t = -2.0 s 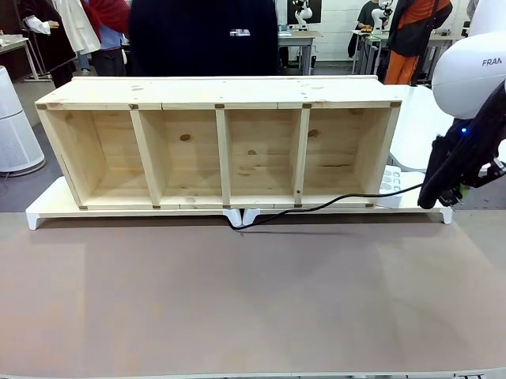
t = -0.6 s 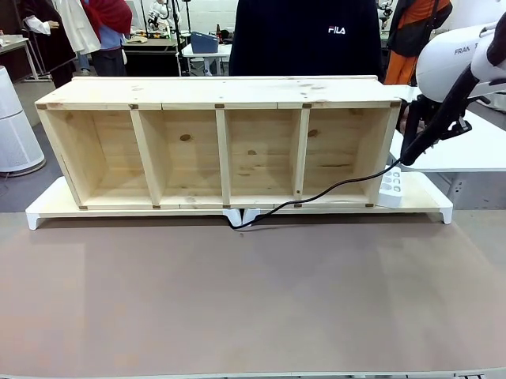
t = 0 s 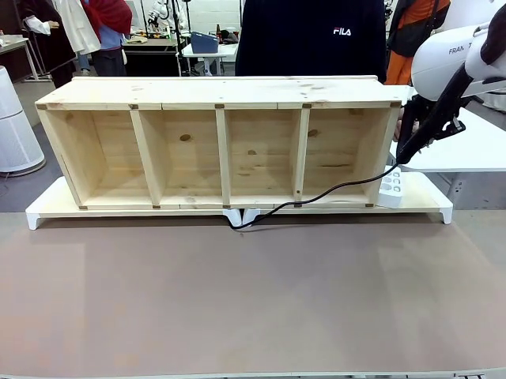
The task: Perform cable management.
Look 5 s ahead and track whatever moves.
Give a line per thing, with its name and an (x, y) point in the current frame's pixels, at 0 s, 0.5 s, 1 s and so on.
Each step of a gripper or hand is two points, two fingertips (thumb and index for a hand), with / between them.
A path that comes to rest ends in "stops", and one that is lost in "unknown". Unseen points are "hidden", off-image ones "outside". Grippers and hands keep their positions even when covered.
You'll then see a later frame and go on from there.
hand (human hand) on the left: (395, 125)/(398, 138) (395, 125)/(397, 138) (395, 125)/(397, 137) (397, 138)/(402, 153) (399, 157)/(407, 171) (394, 153)/(401, 164) (392, 151)/(398, 161) (394, 150)/(403, 159) (398, 147)/(411, 154) (400, 148)/(413, 156) outside
robot's right gripper: (427, 144)/(423, 140) (426, 145)/(422, 141) (427, 145)/(423, 141) (426, 145)/(423, 141) (426, 145)/(422, 141) (427, 146)/(420, 139) (435, 149)/(416, 130) (439, 147)/(414, 124) stops

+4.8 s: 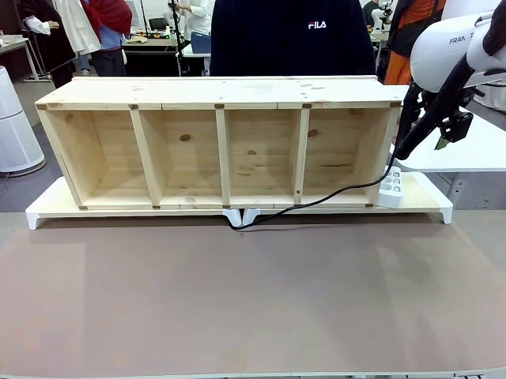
black power cable with plug: (334, 193) (332, 196) (340, 195) (349, 193) (357, 192) (373, 188) (370, 245) (367, 245) (365, 245) (366, 246) (370, 247)
hand (human hand) on the left: outside outside outside outside (467, 130)/(472, 135) outside (496, 135)/(492, 143) (458, 133)/(459, 142) (421, 130)/(426, 140) (399, 144)/(406, 152) (387, 168)/(395, 173)

